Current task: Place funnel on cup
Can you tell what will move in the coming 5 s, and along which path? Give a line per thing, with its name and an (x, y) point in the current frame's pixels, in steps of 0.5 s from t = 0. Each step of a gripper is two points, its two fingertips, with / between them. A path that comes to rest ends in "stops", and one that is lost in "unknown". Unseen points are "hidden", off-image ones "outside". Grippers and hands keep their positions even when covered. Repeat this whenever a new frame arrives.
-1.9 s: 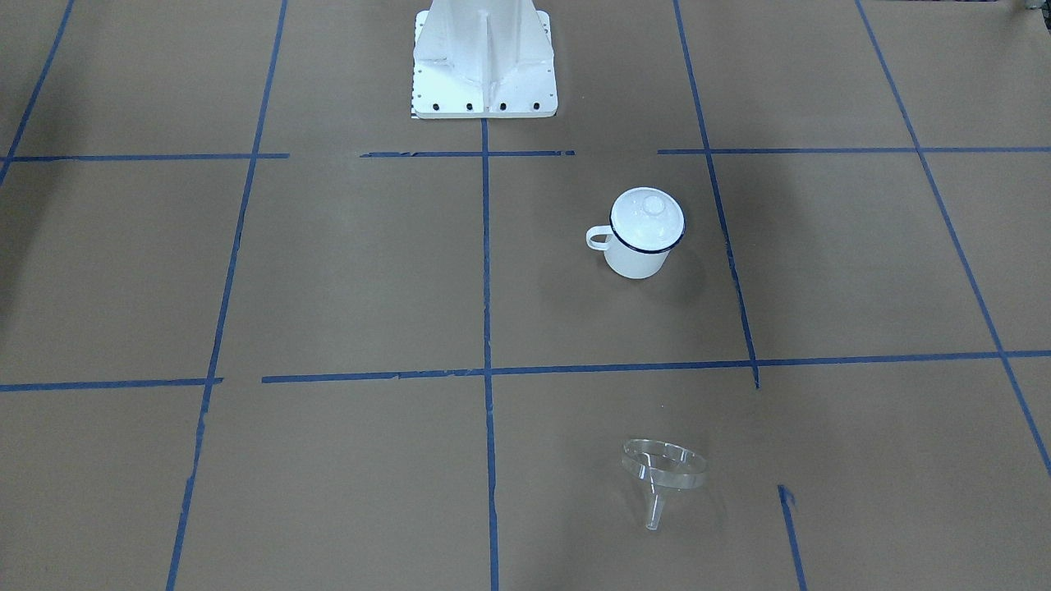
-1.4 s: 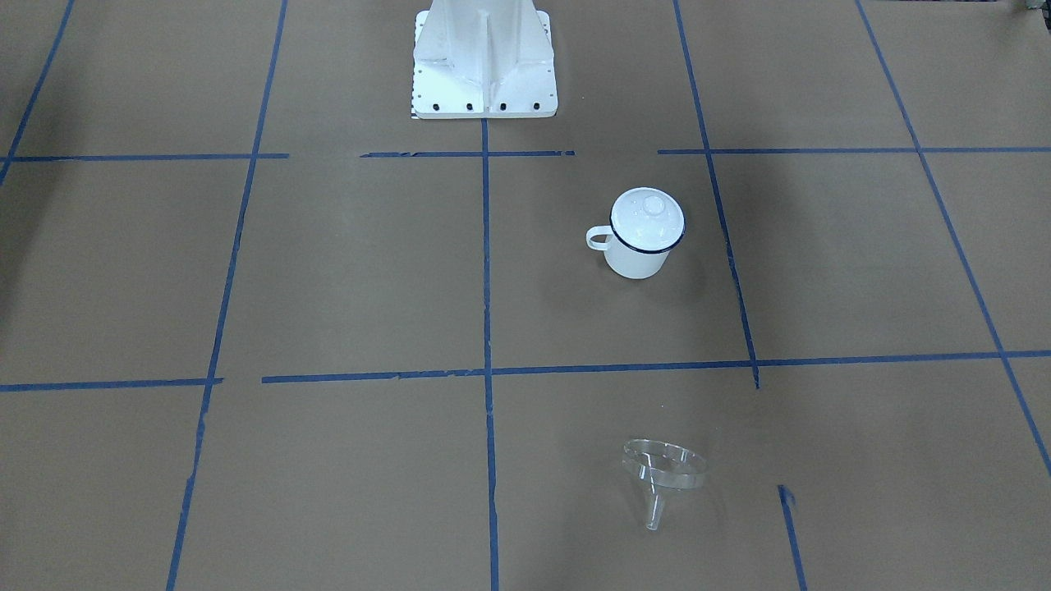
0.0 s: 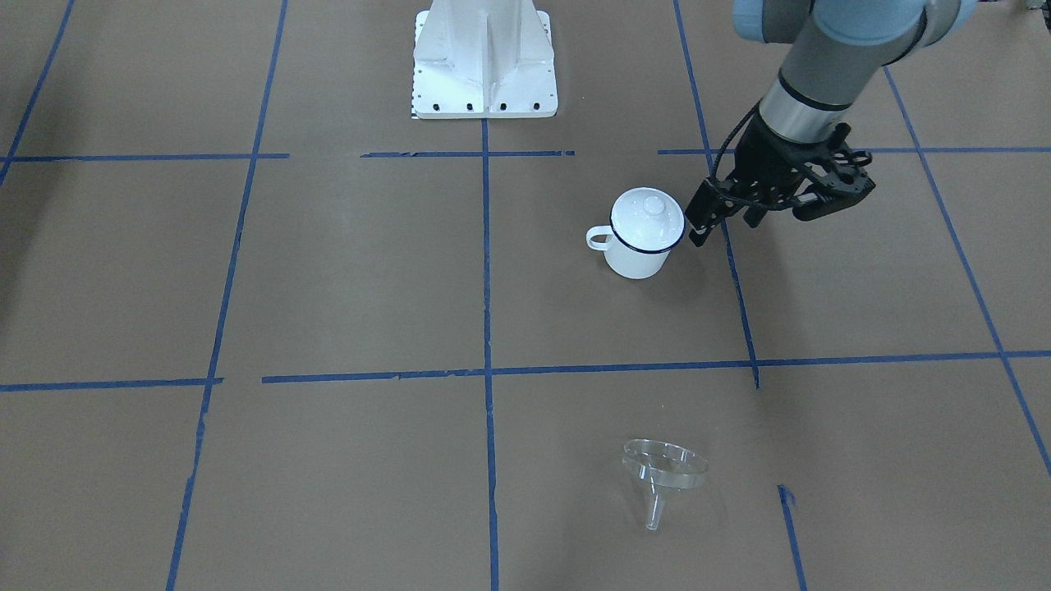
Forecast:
white round lid: (647, 217) (647, 217) (647, 217) (647, 217) (647, 217) (647, 217) (647, 217) (676, 204) (706, 190) (717, 184) (706, 187)
robot's left gripper: (746, 226)/(695, 243) (693, 211)/(644, 230) (680, 207)/(632, 226) (678, 206)/(634, 224) (679, 207)/(639, 224) (674, 203)/(635, 220) (662, 208)/(643, 215) (681, 186)/(662, 193) (724, 171)/(705, 179) (728, 165)/(712, 173) (711, 173)/(696, 181)

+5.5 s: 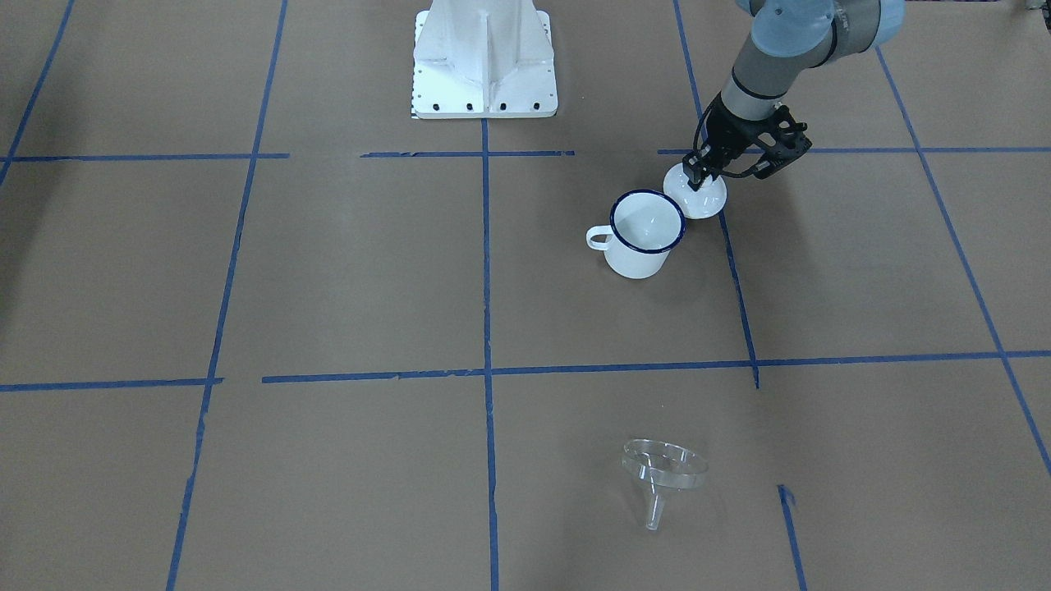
robot's left gripper: (707, 182)/(692, 190) (706, 187)/(691, 195) (707, 185)/(688, 196) (718, 178)/(684, 198) (780, 213)/(745, 232) (789, 285)/(756, 310) (740, 344)/(730, 375) (709, 413)/(718, 450) (685, 428)/(700, 467) (683, 446)/(697, 484) (677, 466)/(691, 502)

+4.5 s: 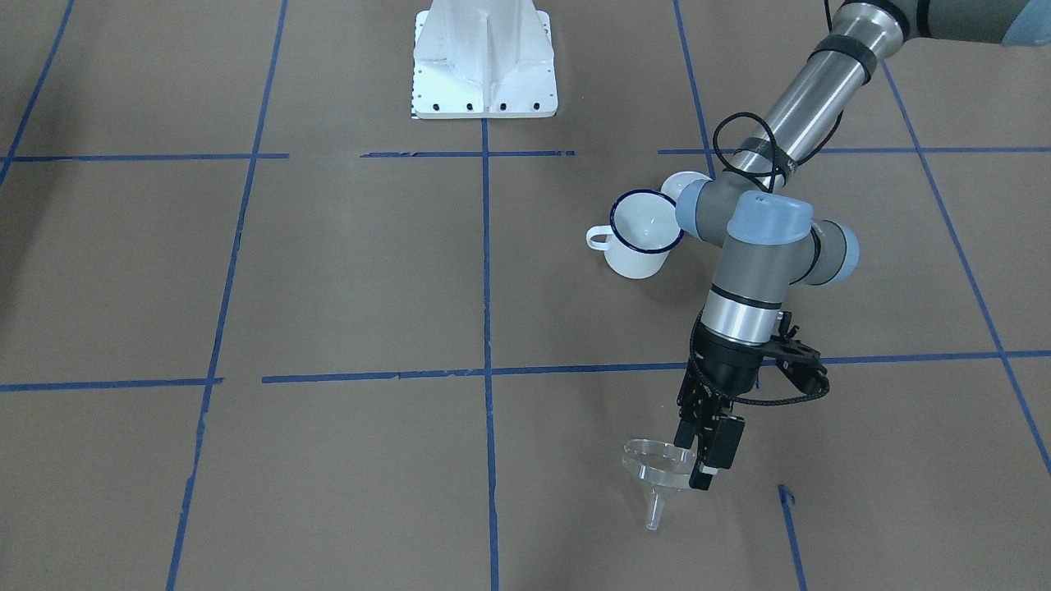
clear funnel: (663, 476) (663, 476) (663, 476) (654, 476) (661, 382) (668, 284) (668, 230) (662, 220) (655, 210) stops
robot's left gripper: (683, 448)/(697, 486) (677, 468)/(690, 503) (676, 484)/(683, 503) (669, 491)/(669, 493) (634, 434)/(634, 436) (642, 302)/(641, 304) (649, 236)/(648, 238) (637, 220)/(636, 222) (644, 224)/(643, 226) (640, 228)/(639, 230) (636, 229)/(635, 231)

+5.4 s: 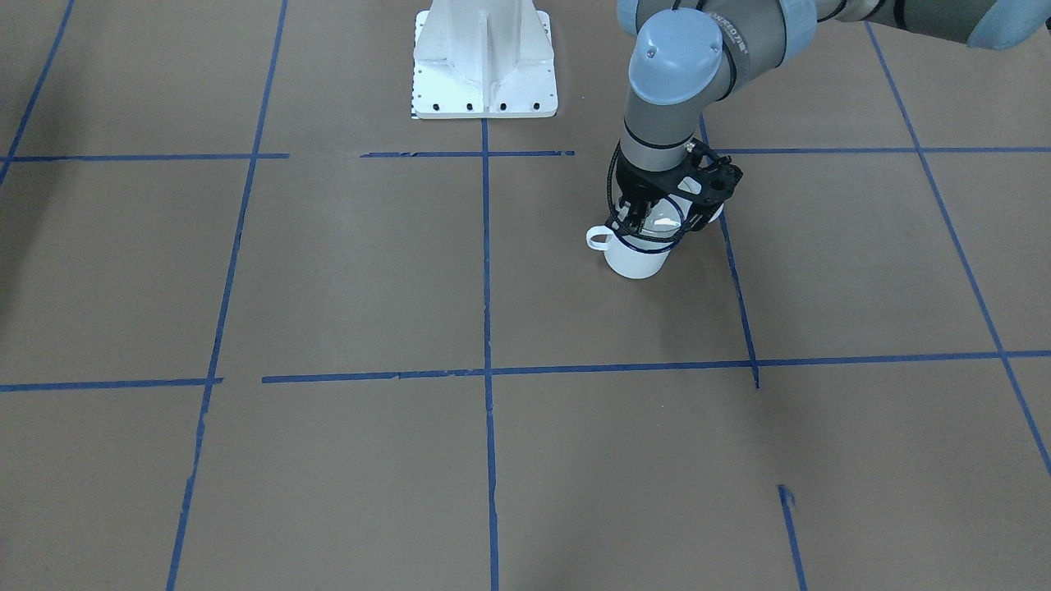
robot's left gripper: (634, 231)/(633, 233) (632, 233)/(631, 235) (630, 238)/(629, 239) (631, 239)/(628, 242) (653, 216)/(615, 249) (743, 228)/(687, 253) (904, 241)/(838, 253) outside/(992, 225) outside outside outside

